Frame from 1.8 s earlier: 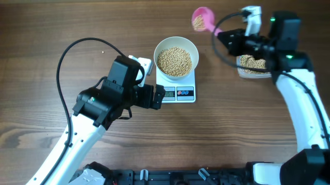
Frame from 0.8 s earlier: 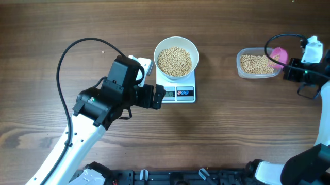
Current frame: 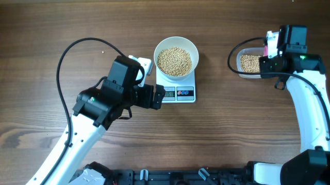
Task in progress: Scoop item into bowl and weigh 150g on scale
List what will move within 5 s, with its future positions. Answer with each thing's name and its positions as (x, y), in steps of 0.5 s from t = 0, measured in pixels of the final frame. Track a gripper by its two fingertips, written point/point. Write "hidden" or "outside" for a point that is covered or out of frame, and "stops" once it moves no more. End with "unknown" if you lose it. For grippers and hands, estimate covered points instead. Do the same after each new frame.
pink measuring scoop: (270, 54) (246, 43) (204, 27) (180, 43) (184, 50) (184, 51) (183, 52) (183, 53) stops
robot's right gripper: (270, 65)/(271, 65) (257, 46)/(258, 46) (207, 43)/(207, 42) (191, 52)/(191, 52) (190, 58)/(191, 58) (191, 58)/(192, 58) (188, 61)/(188, 61) (186, 63)/(187, 63) (189, 60)/(189, 59) (190, 56)/(190, 56) (190, 61)/(190, 61)

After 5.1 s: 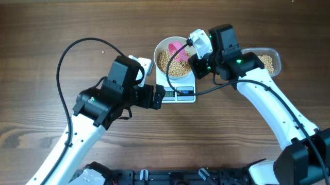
pink measuring scoop: (180, 53) (181, 51) (182, 50) (182, 50) (183, 49) (184, 48) (183, 47) (182, 47) (184, 46) (182, 48) (181, 48)
robot's right gripper: (190, 61)/(190, 61) (192, 60)/(192, 60) (191, 59)/(191, 59) (190, 59)/(191, 59) (190, 60)/(190, 60) (194, 57)/(194, 57) (193, 57)/(193, 57) (194, 55)/(195, 55) (196, 55)/(196, 55) (193, 57)/(193, 57) (191, 58)/(191, 58)

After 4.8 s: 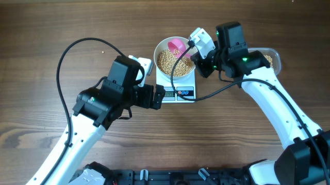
pink measuring scoop: (180, 50) (183, 45) (187, 39) (202, 34) (250, 46) (275, 57) (264, 63) (259, 68) stops
robot's right gripper: (192, 58)/(192, 58) (194, 54)/(195, 54) (195, 52)/(195, 51) (197, 50)/(197, 50) (269, 51)/(270, 51) (281, 66)/(282, 66) (264, 67)/(266, 68) (255, 64)/(283, 67) (255, 82)/(284, 89) (253, 90)/(280, 102) (264, 69)/(296, 73)

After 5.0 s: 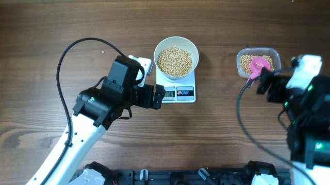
robot's left gripper: (139, 86)/(164, 92) (139, 86)/(164, 92) (139, 86)/(164, 92) (139, 86)/(164, 92) (139, 86)/(164, 92) (139, 86)/(164, 92) (139, 86)/(164, 92) (138, 87)/(164, 94) (131, 90)/(158, 98) (104, 95)/(131, 99) (93, 92)/(122, 98)
robot's right gripper: (264, 69)/(296, 73) (246, 88)/(278, 86) (238, 94)/(269, 91) (240, 95)/(269, 93) stops

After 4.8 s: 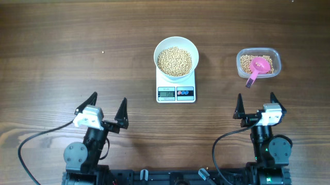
robot's left gripper: (97, 93)/(125, 98) (90, 92)/(119, 97) (85, 99)/(113, 98) stops

